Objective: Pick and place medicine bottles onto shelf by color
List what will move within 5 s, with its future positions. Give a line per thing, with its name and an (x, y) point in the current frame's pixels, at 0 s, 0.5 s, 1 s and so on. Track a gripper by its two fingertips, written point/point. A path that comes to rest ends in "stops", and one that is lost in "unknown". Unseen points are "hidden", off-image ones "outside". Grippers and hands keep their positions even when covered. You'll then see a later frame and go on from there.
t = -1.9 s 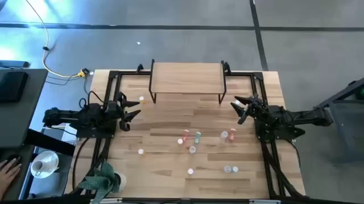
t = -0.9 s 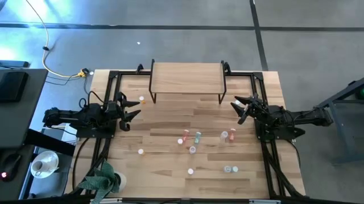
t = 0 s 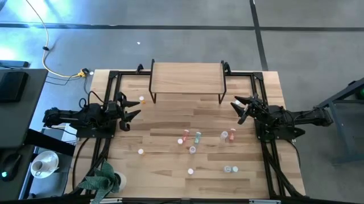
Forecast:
robot's right gripper: (231, 103)/(234, 97) (231, 103)/(234, 97) (231, 103)/(234, 97) (231, 102)/(234, 97) (231, 102)/(234, 97) (231, 102)/(234, 96) (230, 105)/(233, 99) (238, 93)/(242, 88) (240, 92)/(246, 89) (244, 94)/(250, 92) (241, 102)/(247, 100)

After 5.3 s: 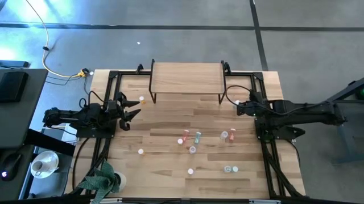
green bottle with white cap: (237, 104) (237, 104) (237, 104) hidden hidden hidden hidden hidden hidden hidden (213, 67)
robot's right gripper: (239, 103)/(245, 102) (236, 103)/(243, 102) (235, 104)/(242, 102) (234, 104)/(240, 103) (236, 104)/(238, 103) (235, 99)/(238, 98) (235, 79)/(238, 78) (225, 61)/(228, 60) (214, 63)/(217, 61) (213, 67)/(215, 66) (212, 69)/(214, 68)

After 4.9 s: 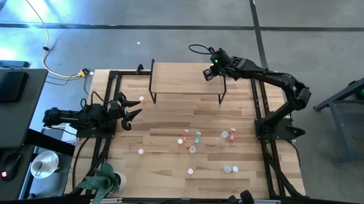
robot's left gripper: (141, 103)/(142, 109) (141, 103)/(142, 109) (141, 103)/(142, 109) (141, 103)/(142, 109) (142, 107)/(143, 114) (143, 110)/(143, 117) (148, 124)/(146, 131) (147, 137)/(144, 144) (143, 145)/(141, 152) (142, 149)/(141, 156) (143, 149)/(142, 156)
robot's right gripper: (212, 69)/(214, 68) (213, 69)/(216, 68) (211, 71)/(216, 68) (215, 71)/(221, 68) (217, 96)/(222, 91) (217, 109)/(221, 104) (214, 109)/(218, 104) stops

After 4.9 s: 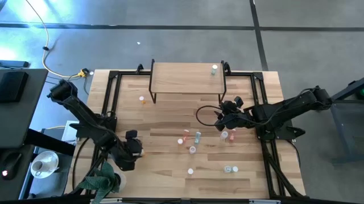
robot's left gripper: (142, 149)/(142, 156) (143, 148)/(143, 155) (143, 149)/(143, 154) (151, 145)/(150, 149) (167, 113)/(167, 118) (163, 72)/(165, 76) (161, 67)/(164, 70) (160, 67)/(162, 70) (159, 66)/(161, 68) stops

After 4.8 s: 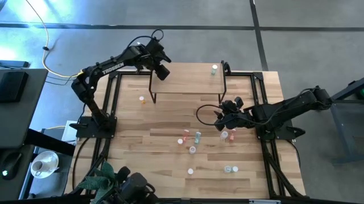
white medicine bottle: (192, 150) (192, 150) (192, 150) (192, 150) (192, 150) (192, 150) (192, 150) (192, 149) (193, 148) (193, 146) (195, 139)
robot's left gripper: (158, 66)/(162, 70) (161, 59)/(166, 64) (162, 63)/(166, 69) (166, 86)/(168, 94) (170, 110)/(170, 118) (172, 119)/(171, 127) stops
robot's right gripper: (214, 111)/(219, 106) (214, 111)/(219, 106) (214, 114)/(218, 109) (213, 118)/(217, 113) (208, 133)/(210, 127) (200, 149)/(198, 139) (194, 155)/(192, 145) (192, 154)/(191, 144) (192, 155)/(191, 146) (191, 153)/(191, 148) (191, 139)/(191, 134)

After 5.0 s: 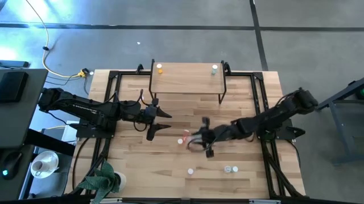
white medicine bottle: (195, 139) (200, 94) (202, 67) (199, 66) (197, 69) stops
robot's left gripper: (172, 118)/(171, 126) (172, 117)/(171, 125) (172, 117)/(171, 125) (172, 117)/(171, 125) (172, 117)/(171, 125) (172, 117)/(171, 125) (172, 117)/(171, 125) (172, 120)/(171, 128) (177, 129)/(175, 138) (187, 143)/(184, 151) (190, 161)/(186, 169)
robot's right gripper: (191, 139)/(191, 134) (199, 85)/(201, 80) (202, 63)/(205, 60) (195, 68)/(198, 65) (195, 70)/(198, 68) (195, 71)/(199, 68) (196, 70)/(200, 66) (200, 81)/(204, 75) (209, 100)/(211, 93) (211, 114)/(214, 107) (211, 119)/(214, 111)

